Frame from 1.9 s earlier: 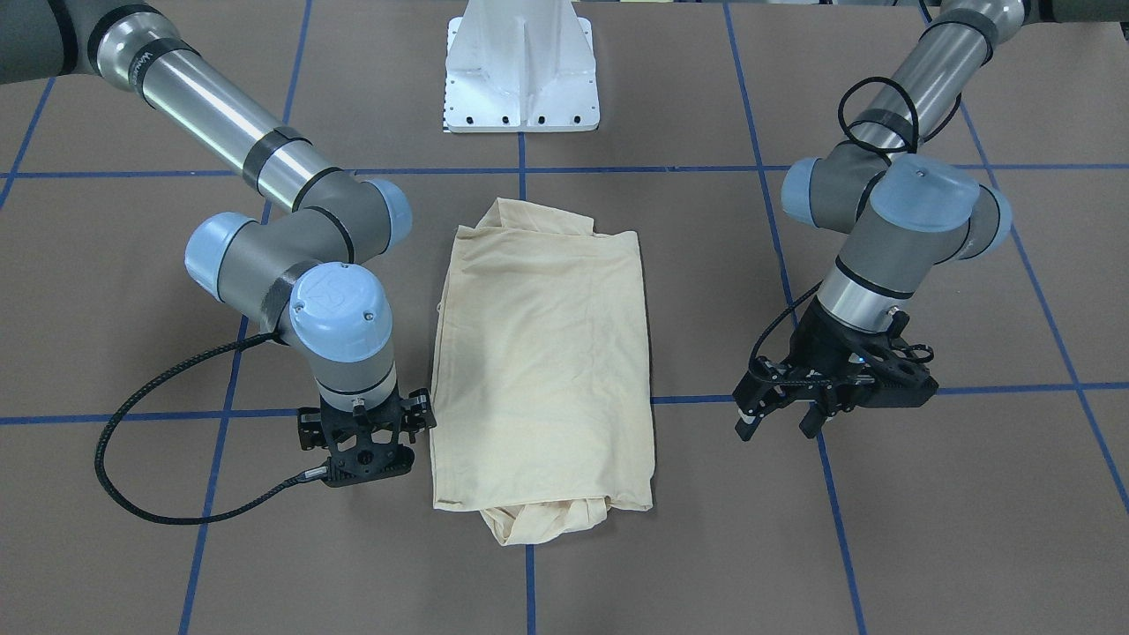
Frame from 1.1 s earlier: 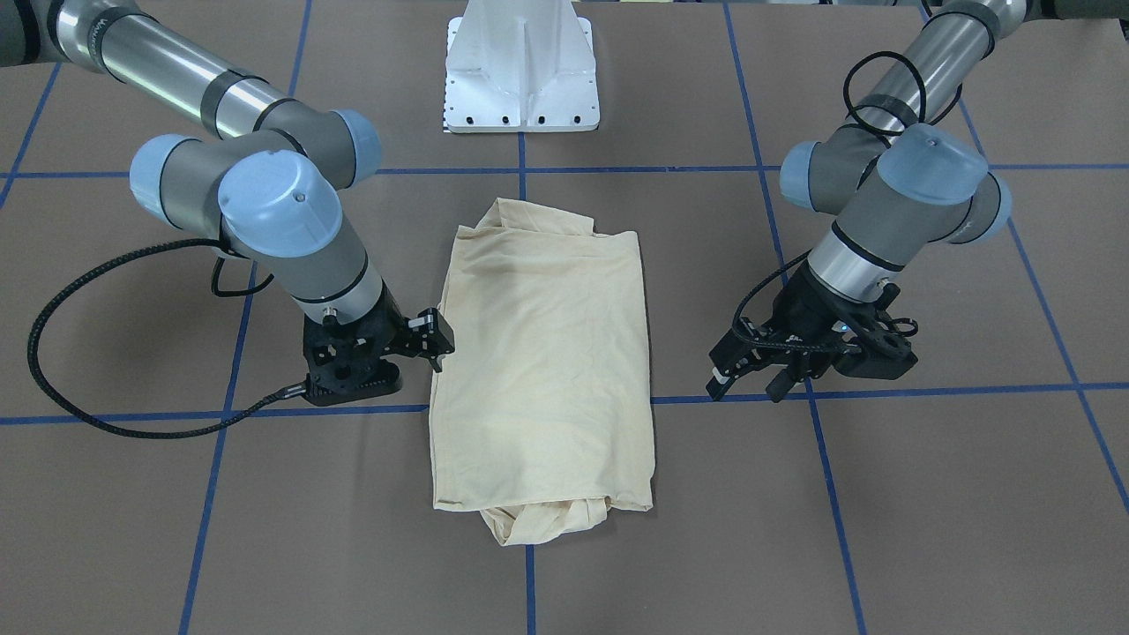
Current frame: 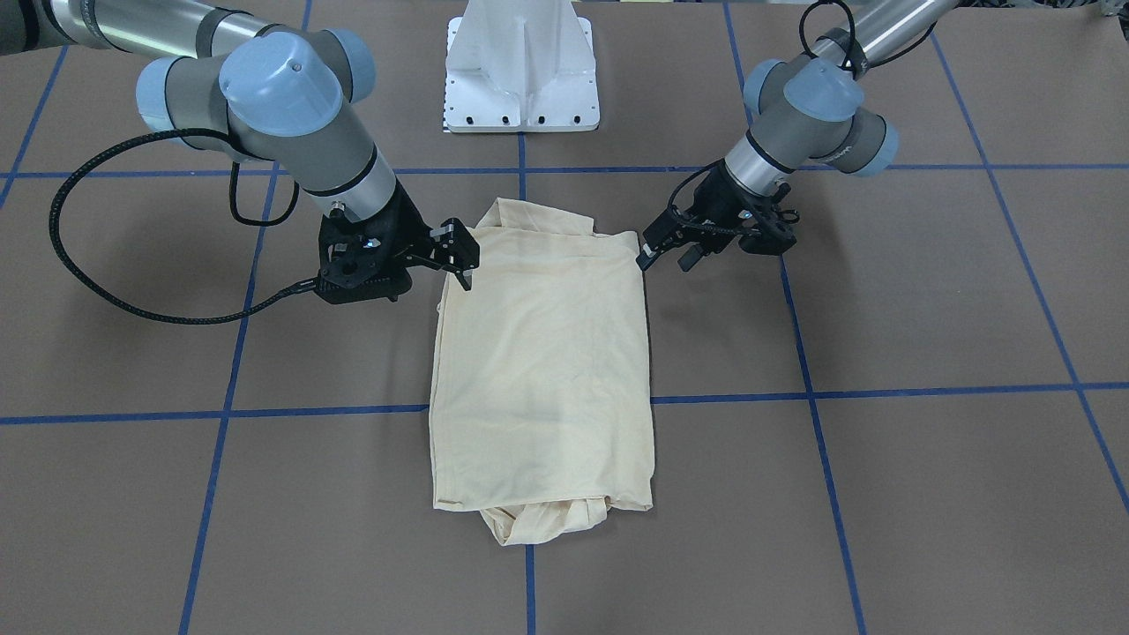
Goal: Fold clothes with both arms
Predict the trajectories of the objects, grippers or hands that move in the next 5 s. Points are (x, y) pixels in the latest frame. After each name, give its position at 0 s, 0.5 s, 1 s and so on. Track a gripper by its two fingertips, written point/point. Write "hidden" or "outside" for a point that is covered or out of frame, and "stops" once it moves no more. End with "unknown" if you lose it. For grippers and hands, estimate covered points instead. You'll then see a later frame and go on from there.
robot's left gripper: (680, 271)/(641, 269) (649, 252)/(608, 253) (641, 247)/(601, 249) (640, 246)/(601, 248) (637, 244)/(599, 246) (626, 246)/(604, 247) (613, 245)/(611, 245) stops
robot's right gripper: (467, 285)/(400, 296) (465, 285)/(399, 295) (464, 286)/(397, 296) (463, 286)/(396, 296) (462, 286)/(396, 296) (463, 286)/(396, 296) (464, 284)/(398, 293) (491, 273)/(433, 266) (517, 248)/(467, 228) (529, 218)/(482, 195) (523, 220)/(477, 195)

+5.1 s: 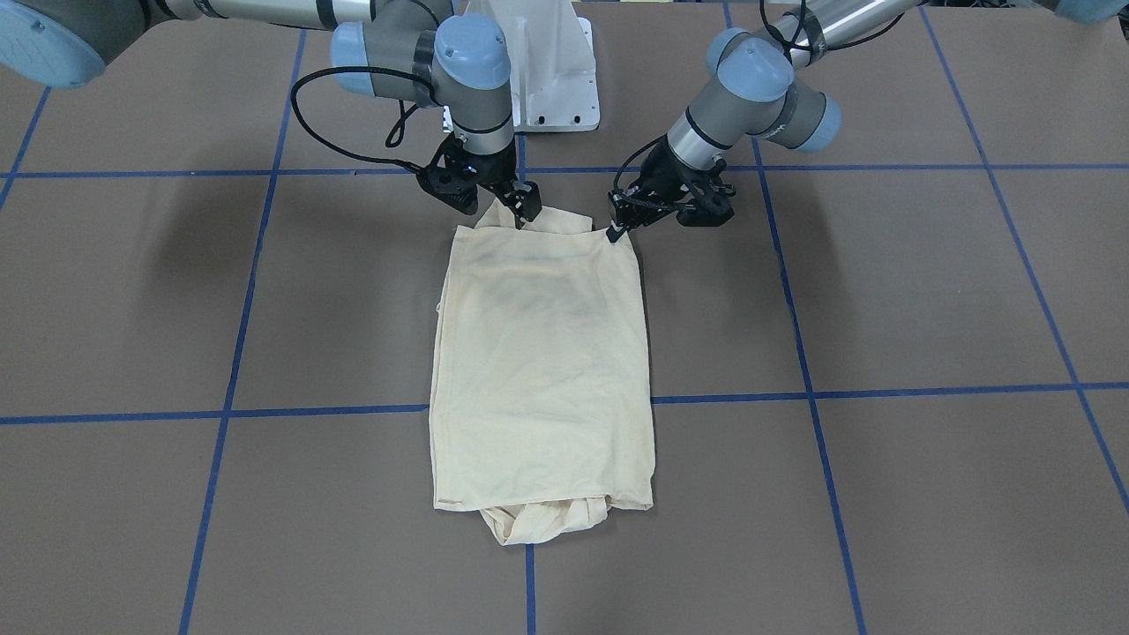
cream shirt: (542, 370) (542, 370) (542, 370) (542, 370) (542, 370) (542, 370) (542, 370) (540, 368) (537, 361) (535, 347) (542, 293)
robot's left gripper: (611, 241)/(609, 241) (610, 240)/(609, 240) (611, 241)/(609, 241) (611, 241)/(609, 241) (610, 240)/(609, 240) (610, 240)/(609, 240) (611, 241)/(610, 241) (611, 241)/(610, 241) (607, 236)/(606, 236) (586, 187)/(585, 187) (584, 132)/(582, 132)
robot's right gripper: (520, 224)/(475, 199) (517, 240)/(472, 213) (519, 238)/(474, 211) (520, 232)/(476, 206) (514, 230)/(484, 212) (512, 231)/(488, 217) (506, 228)/(499, 224) (502, 226)/(501, 225) (491, 209)/(490, 208) (489, 183)/(488, 183) (481, 145)/(480, 145)

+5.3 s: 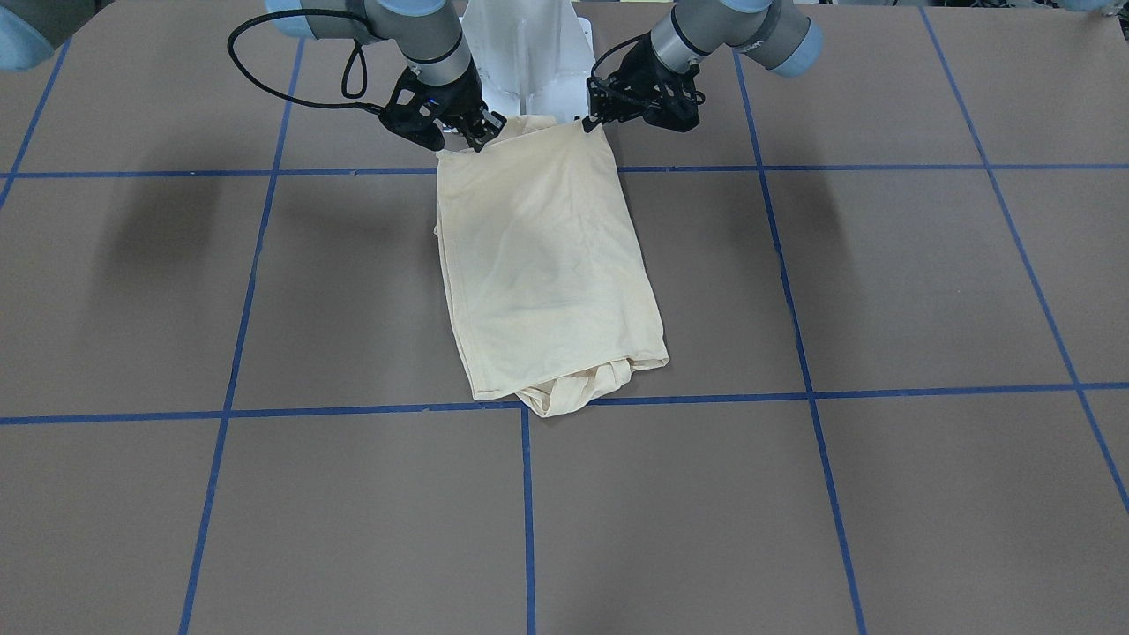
cream shirt: (545, 265) (549, 283) (554, 301) (557, 315) (561, 323) (561, 327) stops
robot's left gripper: (586, 132)/(585, 132) (604, 173)/(603, 172) (616, 218)/(615, 218) (619, 243)/(618, 243) (648, 293)/(647, 293) (650, 346)/(649, 347) (658, 357)/(645, 357) (717, 366)/(667, 368) (803, 385)/(751, 384) (845, 392)/(792, 390) (851, 393)/(798, 392)
robot's right gripper: (480, 148)/(478, 148) (471, 192)/(469, 191) (495, 250)/(493, 249) (500, 298)/(498, 297) (502, 355)/(500, 355) (512, 379)/(510, 378) (512, 387)/(508, 385) (538, 404)/(487, 380) (589, 351)/(526, 336) (591, 318)/(530, 315) (584, 346)/(524, 350)

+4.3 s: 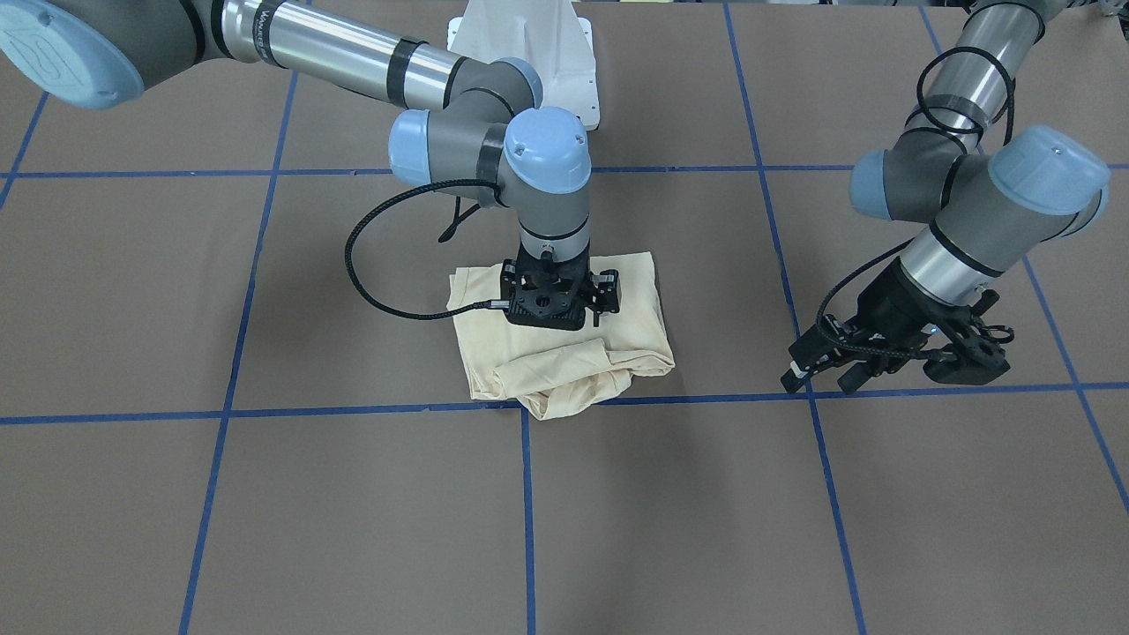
robot's left gripper: (838, 391)/(785, 389) (849, 392)/(796, 391) (853, 393)/(801, 392) (855, 393)/(802, 392) (900, 406)/(844, 402) (1010, 420)/(953, 423) (1104, 427)/(1049, 434) outside/(1093, 430) outside outside outside
robot's right gripper: (595, 323)/(533, 316) (586, 330)/(525, 332) (588, 366)/(525, 371) (588, 408)/(522, 413) (554, 448)/(481, 453) (404, 472)/(321, 479) (216, 484)/(123, 492) (90, 502)/outside outside outside outside

